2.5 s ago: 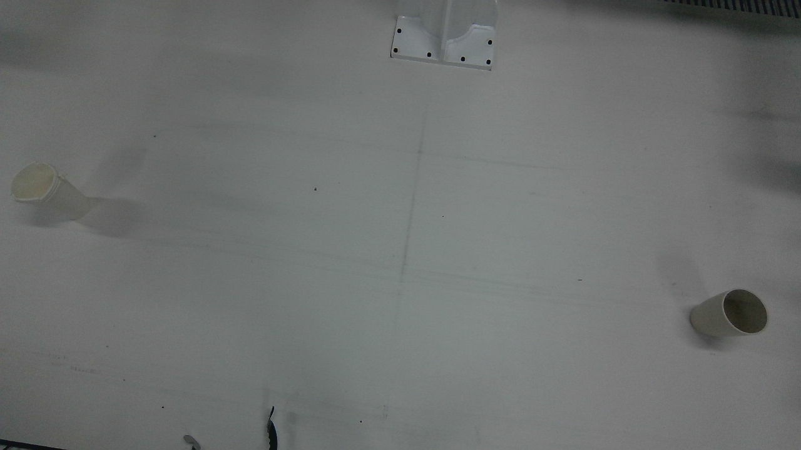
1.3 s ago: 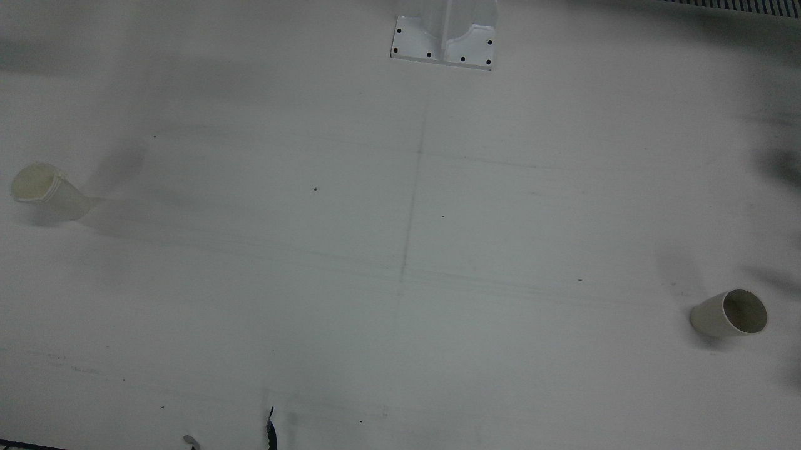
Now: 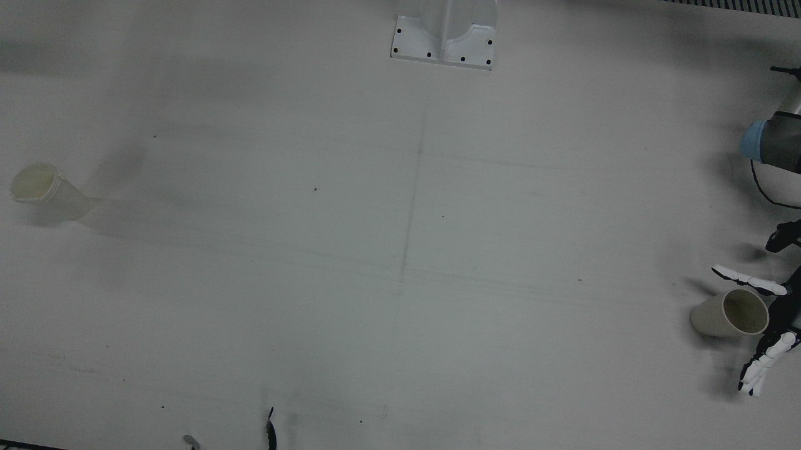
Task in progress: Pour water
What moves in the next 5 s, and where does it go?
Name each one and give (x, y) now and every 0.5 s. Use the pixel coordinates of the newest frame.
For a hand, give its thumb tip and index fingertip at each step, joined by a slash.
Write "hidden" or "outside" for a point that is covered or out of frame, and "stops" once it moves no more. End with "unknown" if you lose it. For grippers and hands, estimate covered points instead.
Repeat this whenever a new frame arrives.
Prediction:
left robot hand: outside outside outside outside outside outside outside (48, 146)/(0, 220) (49, 146)/(0, 221) (52, 148)/(6, 222) (62, 155)/(33, 218)
right robot hand: (713, 267)/(741, 386) (709, 271)/(735, 365) (705, 274)/(729, 344) (701, 278)/(724, 327) (695, 286)/(720, 324) (695, 285)/(721, 322) (696, 284)/(721, 321) (696, 282)/(722, 320) stops

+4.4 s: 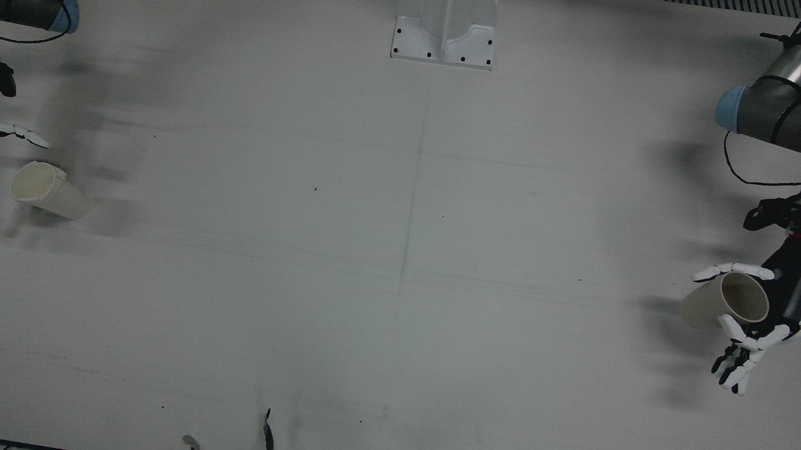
white paper cup: (51, 193) (58, 192) (65, 191) (67, 184) (66, 173) (63, 152) (47, 70) (122, 65) (228, 85) (288, 96) hidden
grey-beige cup: (726, 301) (728, 300) (730, 298) (720, 293) (704, 287) (672, 276) (536, 240) (447, 195) (374, 148) (377, 141) (476, 186)
left robot hand: (50, 146)/(0, 222) (60, 154)/(27, 219) (71, 161)/(54, 215) (73, 155)/(61, 212) (72, 143)/(58, 210) (68, 119)/(56, 197) (44, 26)/(62, 119) (115, 24)/(145, 113) (219, 54)/(252, 130) (277, 70)/(313, 140) outside
right robot hand: (695, 279)/(721, 316) (697, 278)/(724, 315) (699, 277)/(727, 314) (689, 271)/(717, 308) (675, 264)/(701, 301) (644, 252)/(666, 288) (515, 215)/(517, 250) (438, 170)/(420, 208) (377, 121)/(338, 165) (381, 114)/(340, 159) (469, 160)/(448, 199)

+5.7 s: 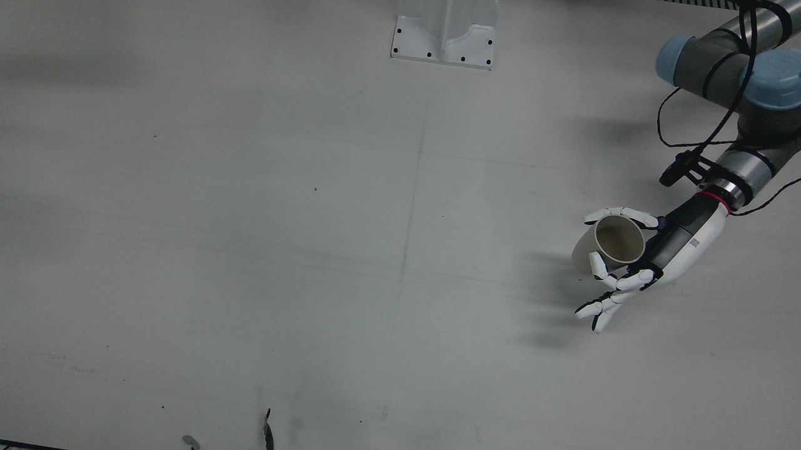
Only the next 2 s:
white paper cup: hidden hidden hidden (16, 221) (54, 224)
grey-beige cup: (609, 246) (672, 273) (721, 291) (746, 294) (757, 288)
left robot hand: outside outside outside (31, 202)/(0, 250) (37, 165)/(0, 250)
right robot hand: (586, 221)/(593, 254) (647, 250)/(660, 284) (695, 269)/(711, 304) (721, 272)/(738, 306) (746, 239)/(750, 303)

